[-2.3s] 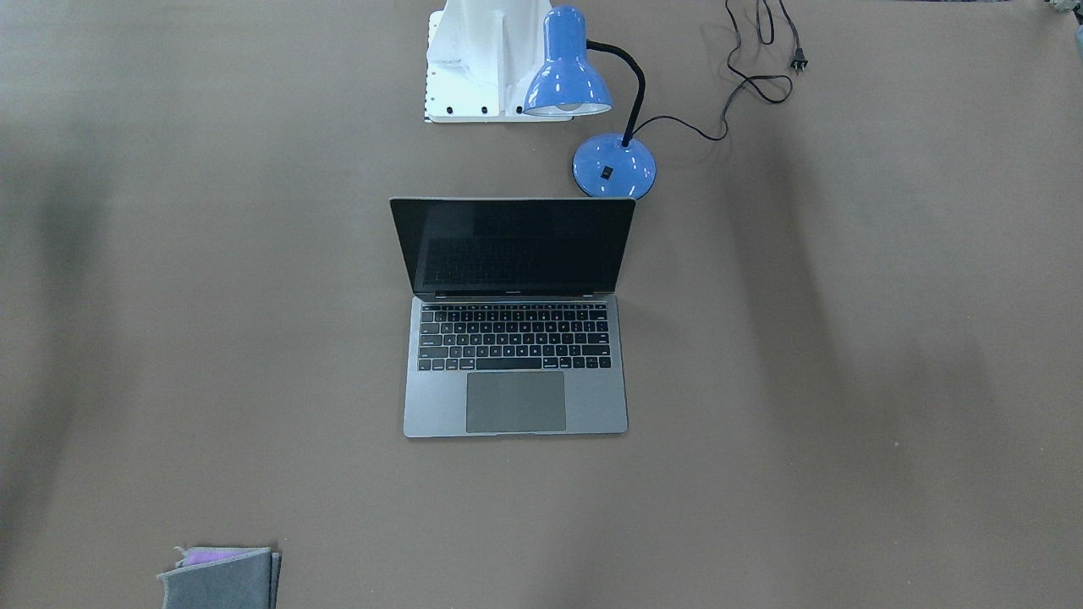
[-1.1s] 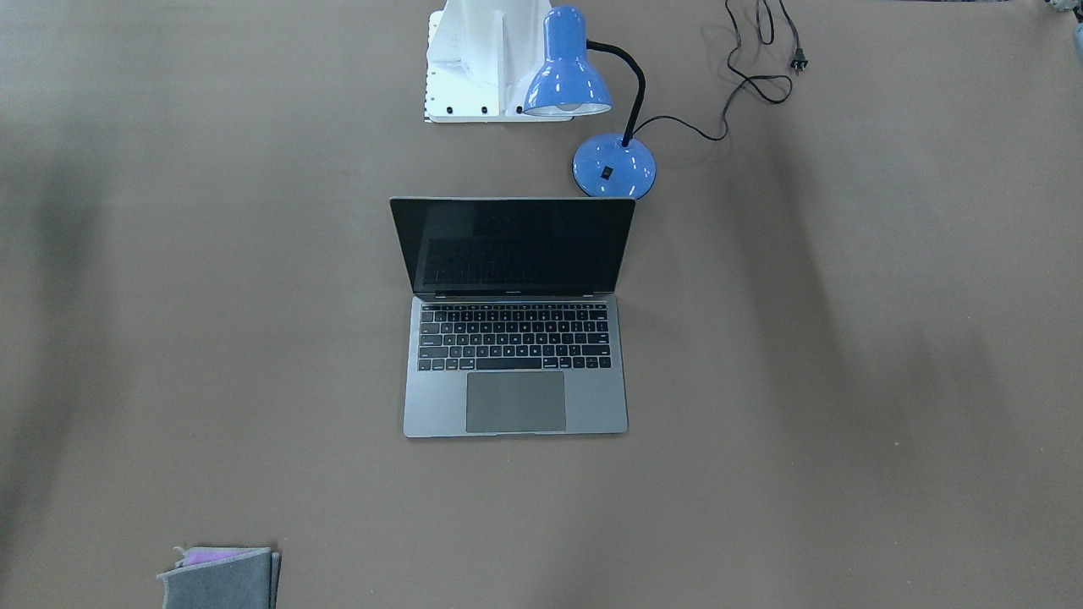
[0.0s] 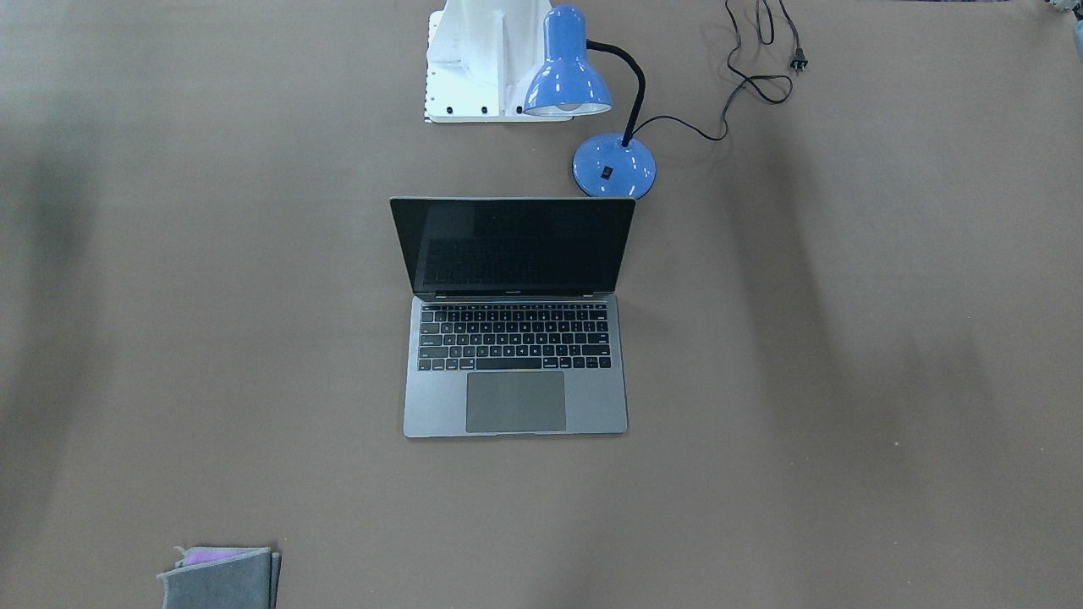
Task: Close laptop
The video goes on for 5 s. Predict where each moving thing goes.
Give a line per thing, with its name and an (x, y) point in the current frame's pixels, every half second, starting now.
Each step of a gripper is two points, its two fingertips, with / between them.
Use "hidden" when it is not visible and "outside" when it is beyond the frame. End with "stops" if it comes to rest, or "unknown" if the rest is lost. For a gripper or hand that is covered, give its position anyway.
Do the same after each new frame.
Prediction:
robot's left gripper: outside/(1080, 206) outside/(1061, 201) outside/(1053, 197) (1001, 209)/(963, 197) (859, 227)/(829, 215) (717, 220)/(704, 216) (640, 187)/(640, 187) (622, 168)/(622, 168) (608, 166)/(608, 166) (595, 184)/(595, 184) (607, 220)/(607, 220)
robot's right gripper: outside outside outside (18, 252)/outside (211, 232)/(150, 247) (321, 200)/(269, 217) (335, 177)/(327, 180) (367, 149)/(367, 149) (392, 157)/(392, 157) (400, 206)/(400, 206) (407, 230)/(407, 230)

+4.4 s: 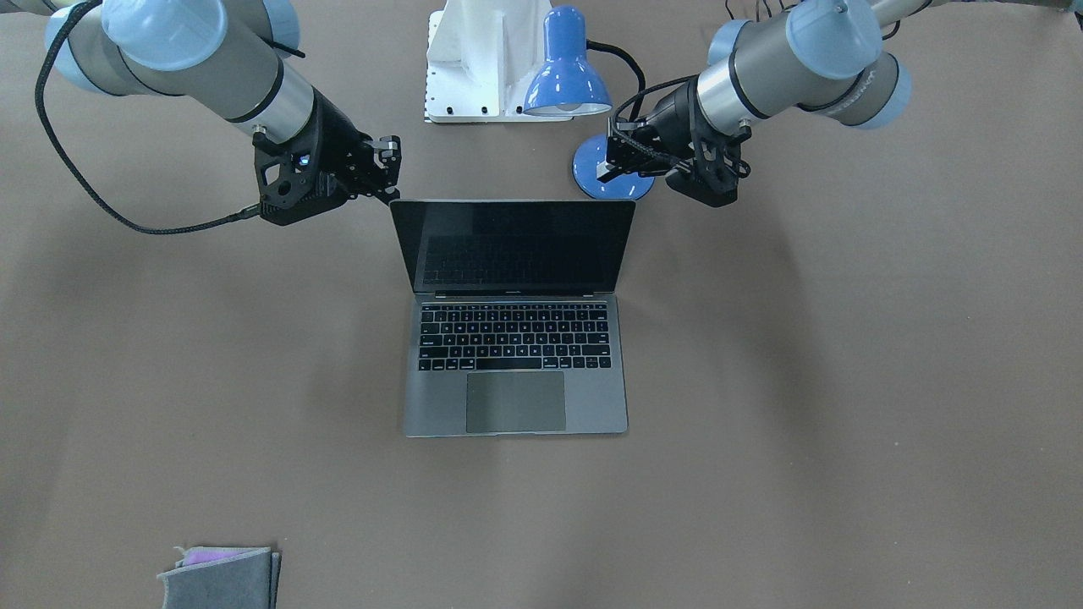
grey laptop: (514, 318) (514, 333) (515, 346) (516, 358) stops
robot's left gripper: (597, 180)/(597, 180) (604, 209)/(604, 209) (602, 263)/(602, 263) (594, 334)/(594, 334) (600, 405)/(600, 405) (608, 430)/(608, 430) (614, 440)/(614, 440) (726, 420)/(725, 420) (953, 381)/(907, 373) outside/(1057, 304) outside
robot's right gripper: (398, 201)/(398, 201) (405, 220)/(405, 220) (407, 274)/(407, 274) (414, 352)/(414, 352) (428, 410)/(428, 410) (438, 428)/(438, 428) (438, 433)/(438, 433) (331, 421)/(331, 421) (127, 385)/(96, 385) outside outside

